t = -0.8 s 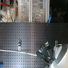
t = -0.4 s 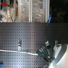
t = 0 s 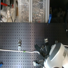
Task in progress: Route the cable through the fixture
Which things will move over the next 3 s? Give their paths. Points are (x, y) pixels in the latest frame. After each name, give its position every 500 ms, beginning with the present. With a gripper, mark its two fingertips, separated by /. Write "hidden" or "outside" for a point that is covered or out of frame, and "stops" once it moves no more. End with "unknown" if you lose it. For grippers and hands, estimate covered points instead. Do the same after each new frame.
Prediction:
white cable with green mark: (35, 52) (34, 51) (33, 50) (32, 48) (32, 47) (32, 46) (31, 44)
robot's right gripper: (46, 54)/(46, 54) (45, 54)/(45, 53) (44, 53)/(44, 52) (42, 50)/(42, 49) (40, 49)/(41, 48) (39, 46)/(40, 46) (38, 46)/(38, 45)

